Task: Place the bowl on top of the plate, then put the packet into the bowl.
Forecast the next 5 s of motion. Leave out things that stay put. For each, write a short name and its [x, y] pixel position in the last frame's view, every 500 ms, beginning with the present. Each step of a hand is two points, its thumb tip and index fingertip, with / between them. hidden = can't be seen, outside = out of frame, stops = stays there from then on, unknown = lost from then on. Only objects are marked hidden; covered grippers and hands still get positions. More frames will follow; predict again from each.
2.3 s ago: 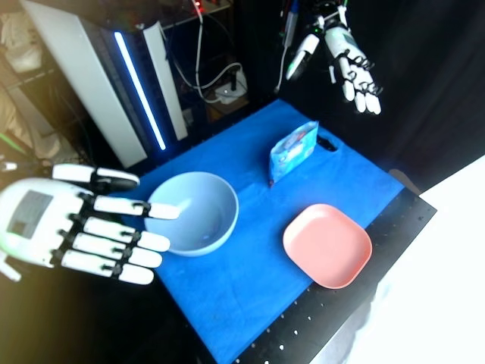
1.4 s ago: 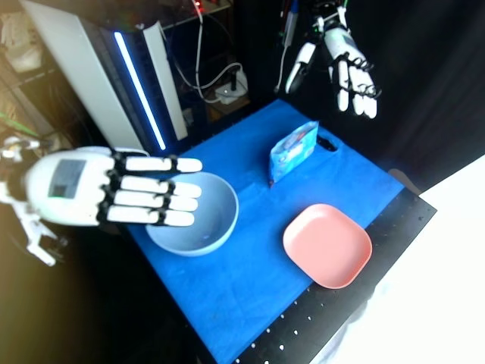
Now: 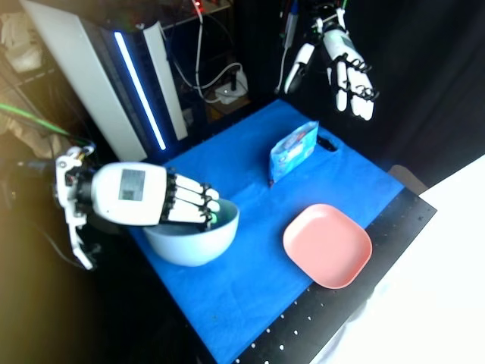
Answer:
light blue bowl: [192, 229] [190, 252] [188, 253] [188, 253] [188, 253] [187, 253] [189, 254] [191, 256] [184, 261] [177, 268] [212, 258]
left robot hand: [174, 178]/[217, 197] [168, 167]/[222, 183] [164, 165]/[226, 176] [158, 168]/[227, 187] [161, 186]/[223, 211] [165, 203]/[218, 234] [169, 218]/[209, 246] [173, 230]/[200, 248] [179, 229]/[203, 242] [184, 227]/[206, 236] [214, 218]/[235, 226]

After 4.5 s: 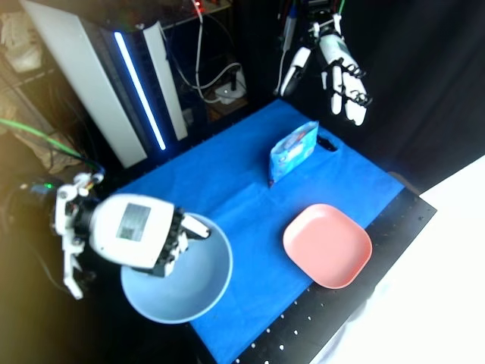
light blue bowl: [177, 268] [212, 258] [247, 249] [290, 236] [328, 221] [334, 233] [337, 242] [341, 228] stops
left robot hand: [184, 227]/[206, 236] [214, 218]/[235, 226] [243, 209]/[263, 216] [276, 200]/[294, 208] [302, 194]/[317, 203] [310, 201]/[326, 208] [312, 206]/[329, 213] [310, 194]/[335, 207] [304, 188]/[343, 209] [297, 193]/[345, 219] [274, 186]/[339, 203]

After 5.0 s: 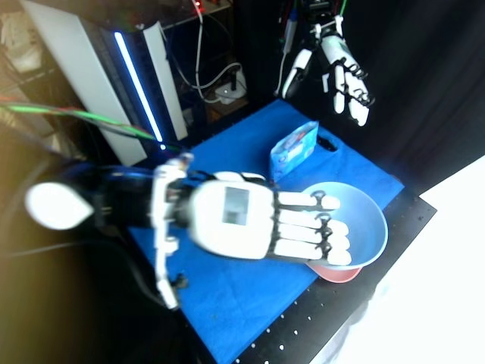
blue wet wipes packet: [293, 152] [292, 150] [292, 149] [294, 149] [311, 152] [328, 156] [343, 170] [351, 213] [354, 229] stops
left robot hand: [274, 186]/[339, 203] [248, 172]/[309, 192] [221, 158]/[278, 180] [199, 147]/[254, 172] [201, 153]/[253, 177] [202, 158]/[252, 182] [203, 163]/[252, 184] [204, 166]/[252, 188] [190, 164]/[235, 196] [168, 156]/[203, 192] [152, 156]/[174, 192]
right robot hand: [285, 98]/[339, 113] [286, 111]/[322, 128] [287, 123]/[306, 144] [291, 134]/[297, 157] [308, 135]/[317, 158] [325, 137]/[338, 160] [339, 148]/[353, 174] [328, 161]/[381, 195] [316, 138]/[401, 155] [301, 103]/[394, 111] [290, 84]/[378, 100]

